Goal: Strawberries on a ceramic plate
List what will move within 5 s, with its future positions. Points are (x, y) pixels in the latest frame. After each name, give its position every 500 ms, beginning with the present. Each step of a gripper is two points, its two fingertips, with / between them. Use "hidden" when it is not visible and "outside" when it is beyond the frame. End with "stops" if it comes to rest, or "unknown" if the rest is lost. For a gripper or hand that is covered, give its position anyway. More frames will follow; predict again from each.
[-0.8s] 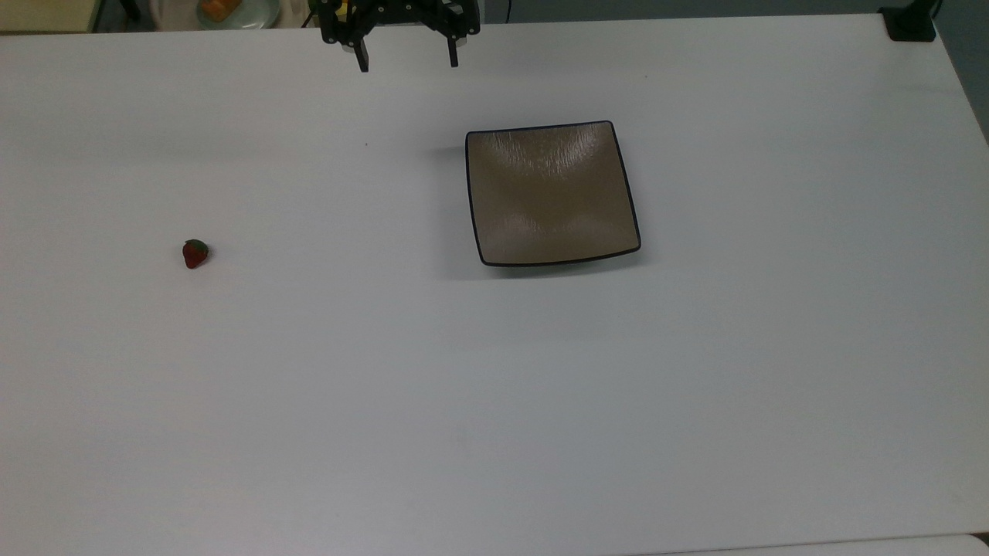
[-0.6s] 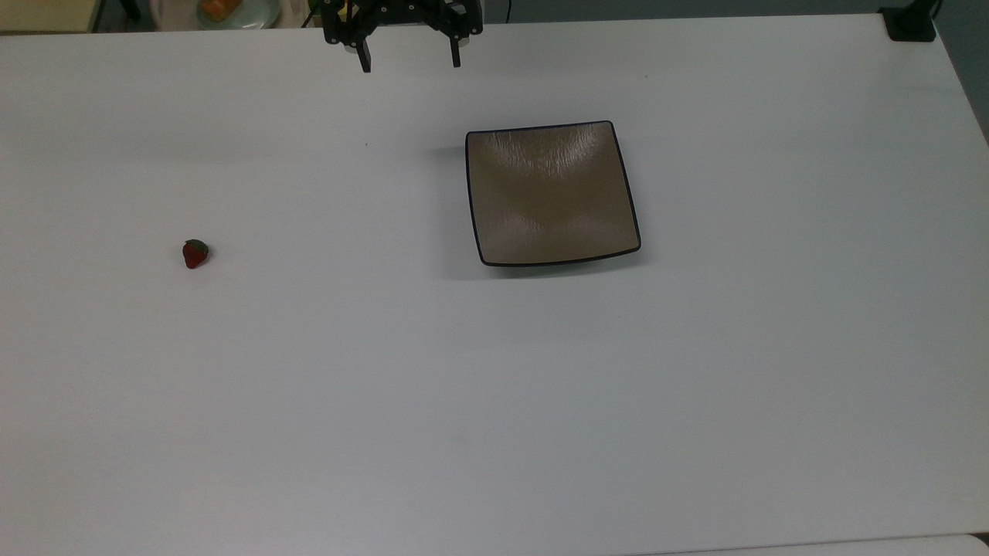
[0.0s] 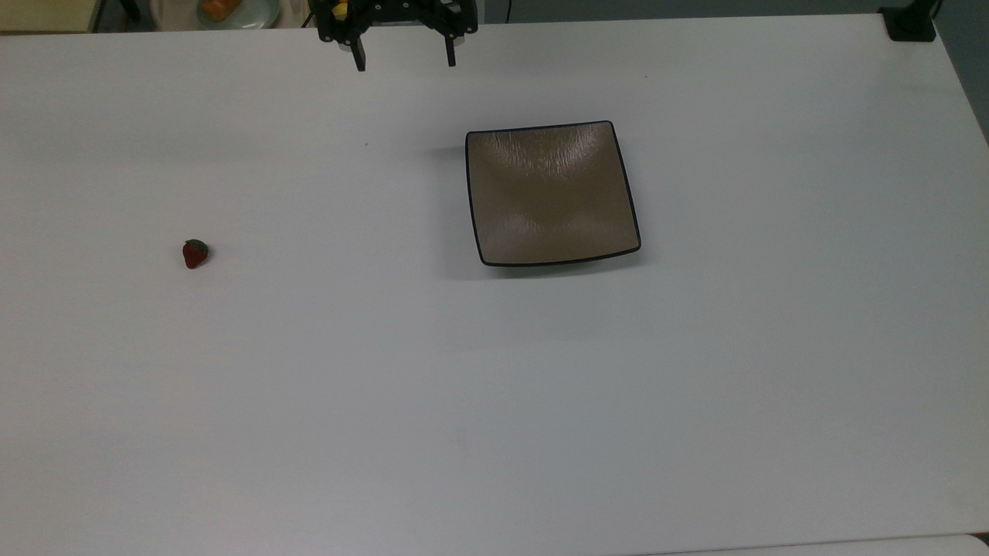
red strawberry: (195, 253) (195, 253) (195, 253) (195, 253) (195, 253) (195, 253) (195, 253) (195, 253) (195, 253) (187, 256) (178, 216)
gripper: (366, 65)/(447, 61) (359, 63)/(441, 59) (361, 68)/(444, 62) (318, 81)/(396, 57) (236, 123)/(315, 105) (169, 179)/(247, 166) (154, 224)/(229, 214) (155, 239)/(226, 228) (155, 254)/(221, 244) (177, 255)/(200, 252) (167, 230)/(191, 227)

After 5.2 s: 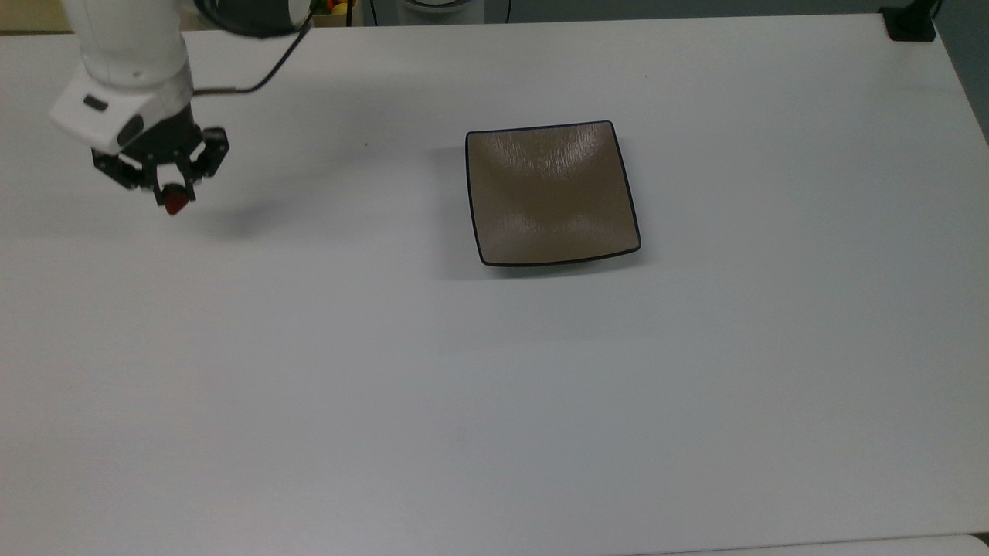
red strawberry: (175, 199) (226, 120) (327, 87) (444, 94) (519, 138) (553, 187) (558, 205) stops
gripper: (165, 196)/(191, 192) (211, 119)/(238, 113) (311, 86)/(338, 79) (434, 96)/(460, 91) (509, 133)/(532, 130) (551, 188)/(573, 186) (545, 205)/(578, 203) (515, 197)/(586, 195) (430, 106)/(511, 114) (362, 32)/(446, 46) (320, 26)/(407, 27)

